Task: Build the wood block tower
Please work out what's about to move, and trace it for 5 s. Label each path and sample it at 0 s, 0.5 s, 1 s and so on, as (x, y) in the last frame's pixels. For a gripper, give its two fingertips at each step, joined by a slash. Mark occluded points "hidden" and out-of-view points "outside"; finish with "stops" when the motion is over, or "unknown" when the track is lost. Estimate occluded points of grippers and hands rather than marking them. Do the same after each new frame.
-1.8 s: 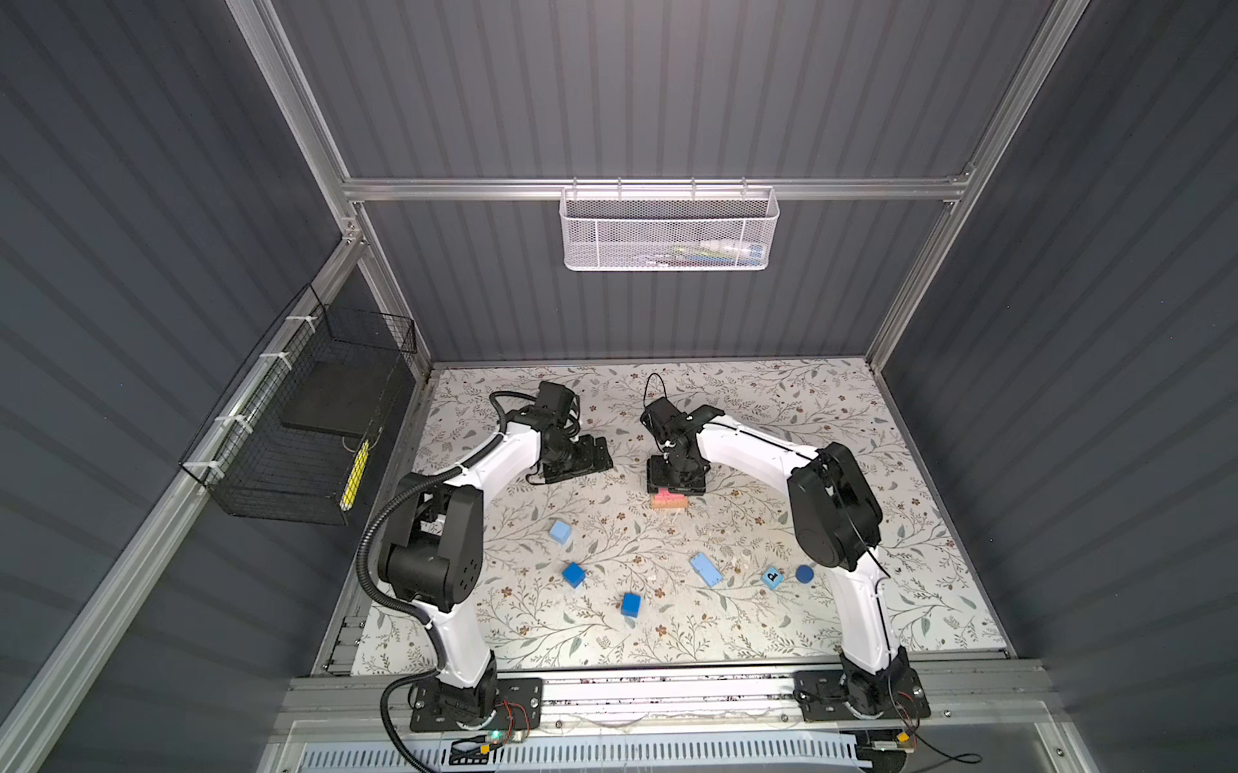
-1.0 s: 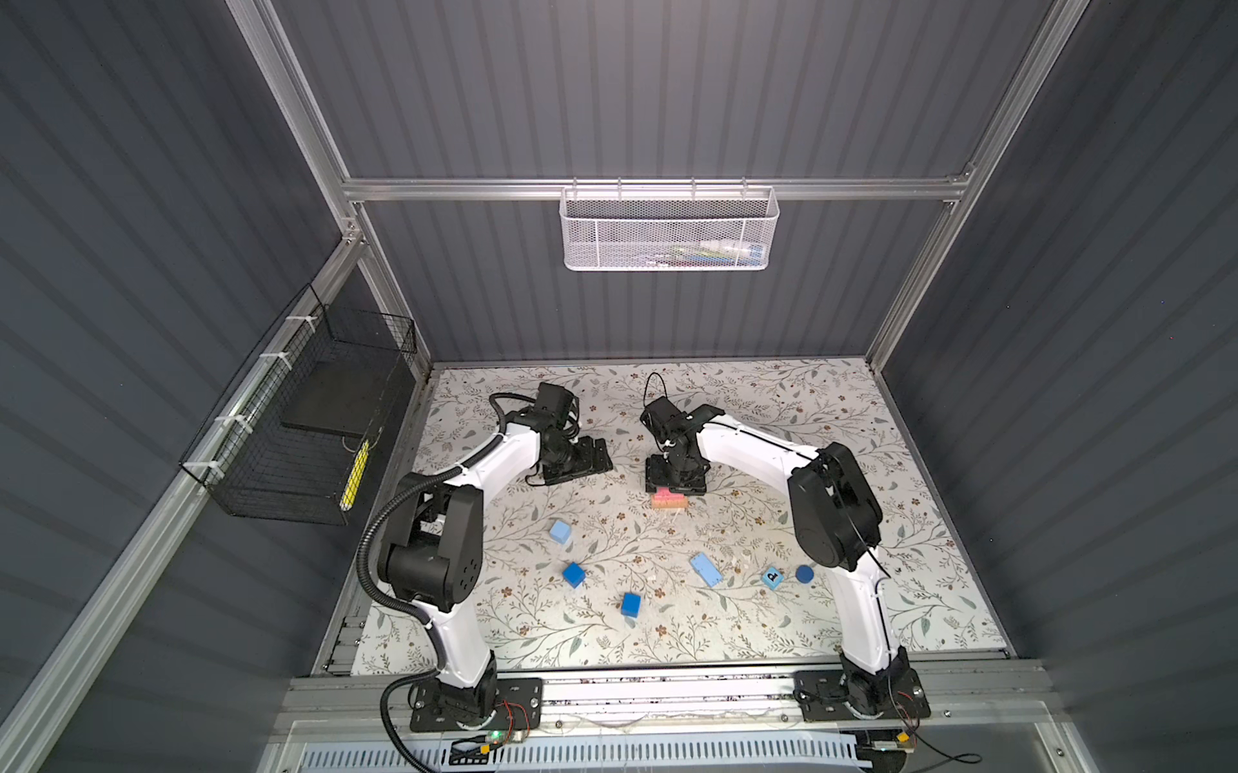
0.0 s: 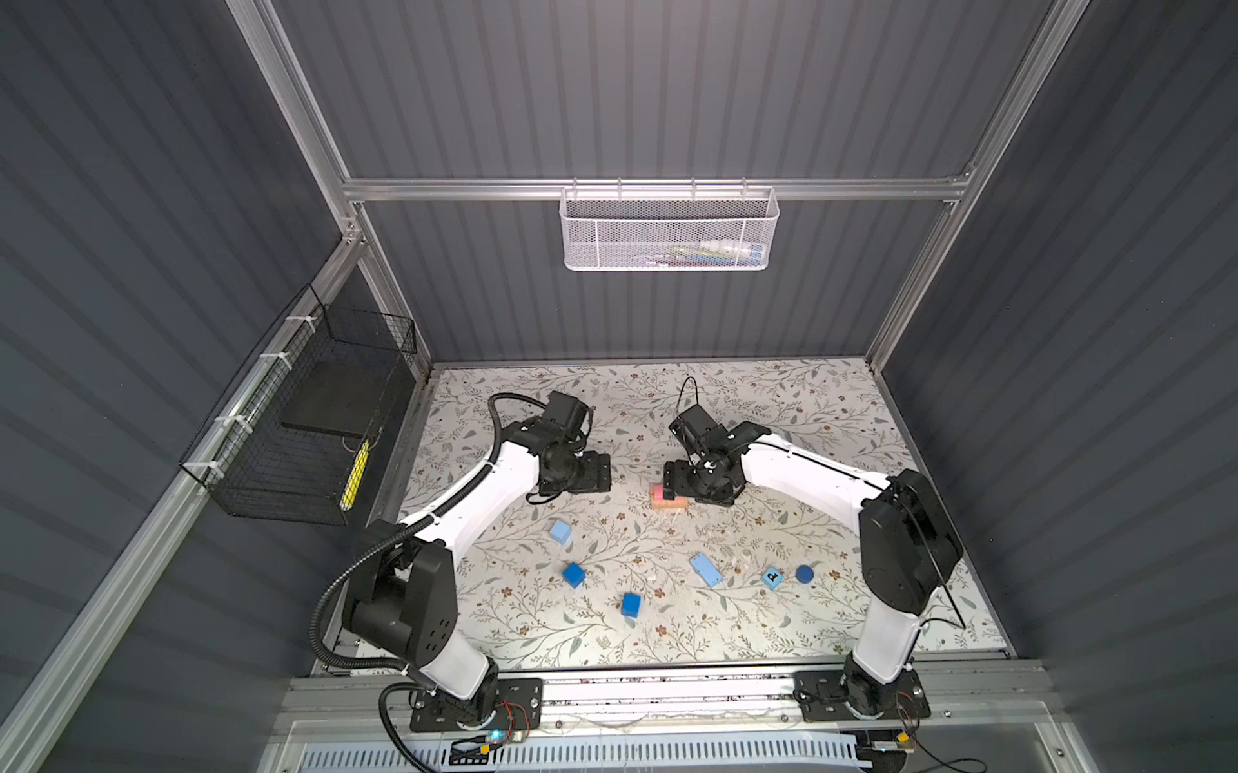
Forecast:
dark blue cube: (575, 574) (575, 574) (575, 574) (576, 574) (581, 574) (584, 573) (585, 572) (593, 559) (617, 511) (643, 488) (660, 485)
robot's left gripper: (568, 486)/(609, 482) (551, 537)/(595, 534) (548, 576)/(593, 569) (564, 575)/(604, 562) (570, 576)/(602, 566) (575, 572)/(601, 565) (577, 572)/(597, 567) (580, 567)/(595, 564) (613, 503)/(628, 503) (640, 482)/(654, 483) (655, 482)/(669, 483)
robot's right gripper: (665, 493)/(705, 498) (676, 502)/(715, 507) (679, 510)/(718, 516) (683, 510)/(722, 516) (685, 514)/(724, 520) (686, 515)/(725, 521) (686, 515)/(725, 521) (686, 515)/(725, 522) (696, 506)/(736, 514) (723, 516)/(762, 528) (727, 517)/(766, 530)

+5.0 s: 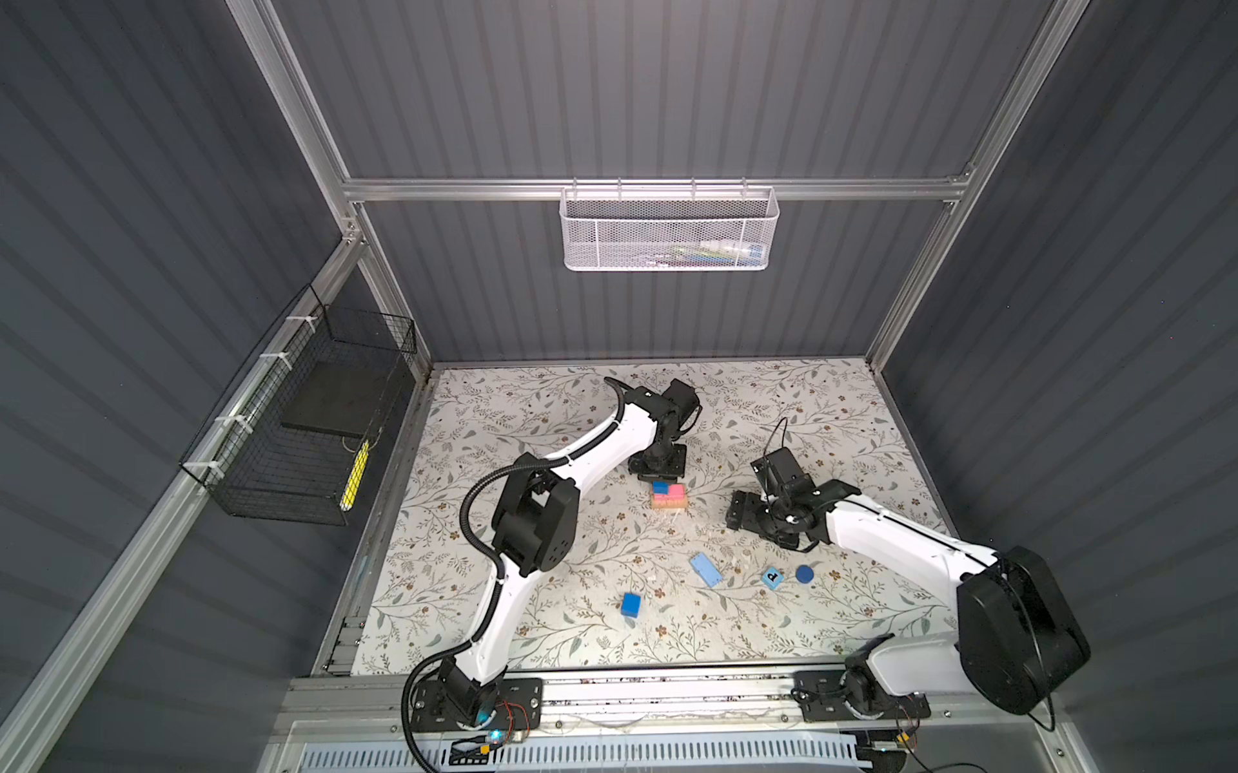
robot's left gripper: (656, 481)/(669, 482) (656, 484)/(669, 485) (655, 488)/(668, 488) (655, 483)/(669, 483) (656, 484)/(669, 484) (655, 484)/(670, 484) (651, 485)/(674, 484) (648, 481)/(680, 482) (644, 449)/(681, 450) (604, 443)/(645, 445) (574, 453)/(618, 456)
robot's right gripper: (727, 517)/(766, 530) (725, 517)/(764, 530) (723, 519)/(761, 532) (721, 520)/(759, 533) (720, 518)/(757, 531) (719, 520)/(756, 533) (719, 520)/(756, 533) (720, 518)/(757, 531) (702, 514)/(740, 520) (643, 551)/(684, 554) (605, 574)/(646, 579)

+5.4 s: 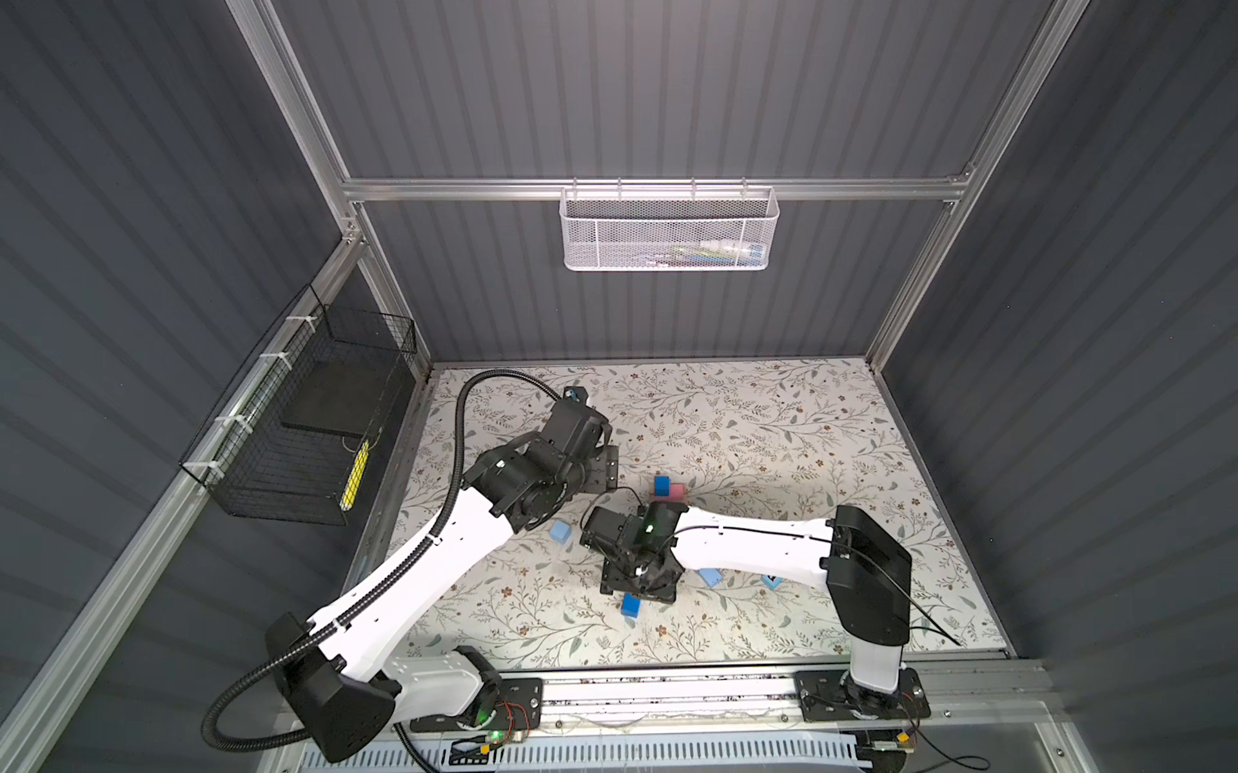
dark blue cube: (631, 605) (631, 605) (631, 605) (631, 605) (635, 601) hidden (694, 520) (698, 485) (691, 483) stops
robot's left gripper: (568, 458)/(613, 461) (564, 459)/(610, 462) (563, 458)/(609, 462) (562, 462)/(608, 466) (562, 462)/(608, 467) (564, 456)/(609, 460) (563, 433)/(605, 432) (588, 438)/(623, 437) (608, 450)/(634, 449) (617, 455)/(640, 453) (618, 455)/(641, 454)
robot's right gripper: (612, 587)/(653, 593) (616, 601)/(652, 606) (618, 603)/(645, 608) (620, 608)/(641, 611) (623, 607)/(639, 610) (645, 580)/(662, 582) (685, 523)/(702, 523) (689, 487)/(704, 487) (682, 486)/(696, 486) stops

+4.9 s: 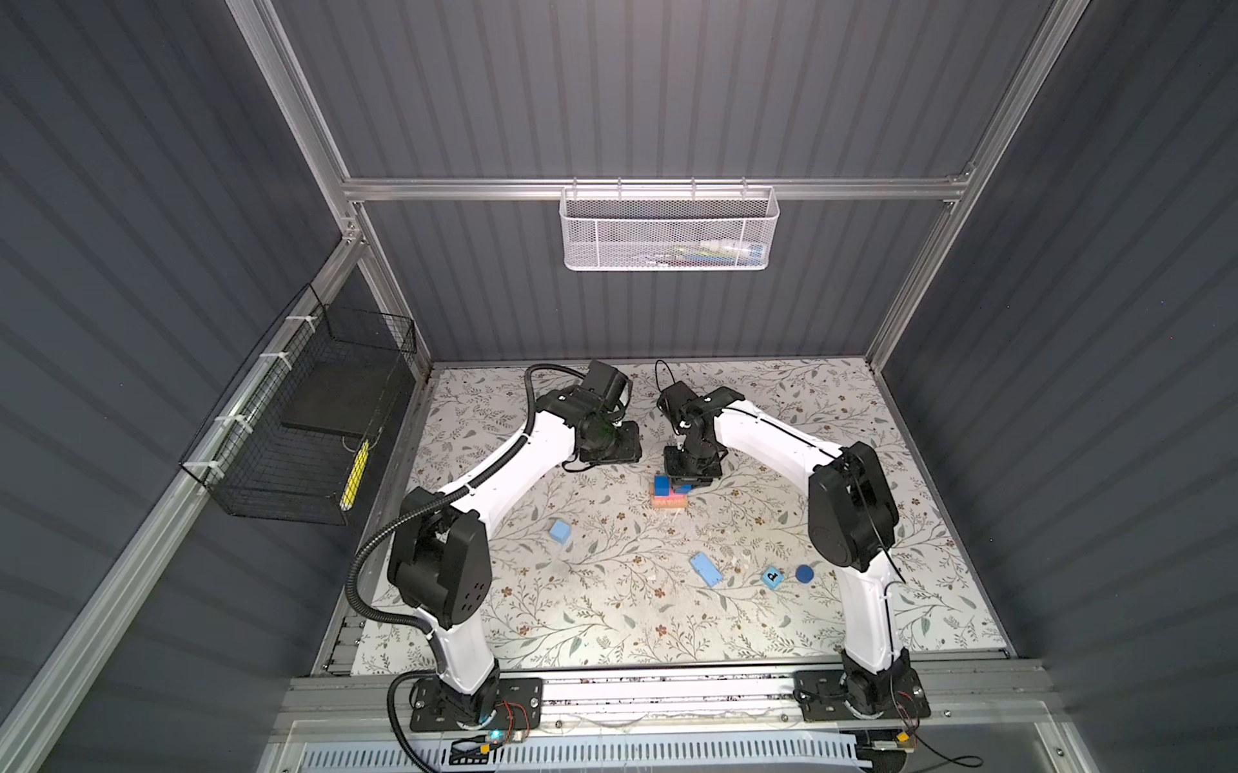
robot's left gripper: (618, 455)/(641, 454) (619, 456)/(641, 455) (619, 456)/(641, 455) (619, 456)/(641, 455) (619, 457)/(641, 455) (618, 458)/(640, 456) (619, 459)/(641, 457) (626, 463)/(650, 461) (640, 477)/(660, 475) (644, 487)/(663, 484) (646, 490)/(664, 487)

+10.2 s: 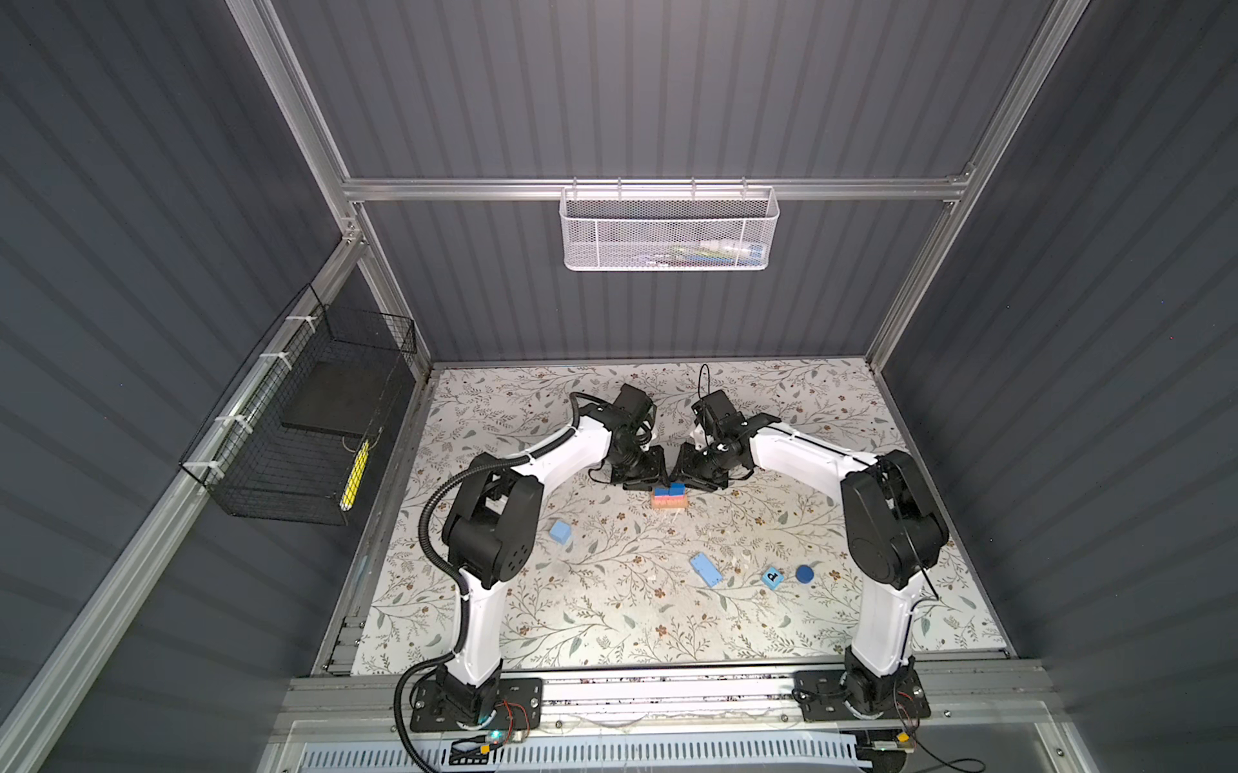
robot's left gripper: (654, 488)/(670, 486) (653, 487)/(671, 484) (652, 487)/(671, 484) (644, 474)/(665, 472) (625, 481)/(656, 480) (619, 481)/(653, 482) stops
robot's right gripper: (669, 479)/(684, 485) (671, 480)/(688, 486) (673, 470)/(692, 477) (688, 495)/(708, 503) (687, 561)/(715, 570) (677, 574)/(712, 585) (670, 579)/(708, 590) (675, 567)/(713, 580) (679, 559)/(718, 570) (696, 554)/(737, 560) (686, 554)/(733, 558)

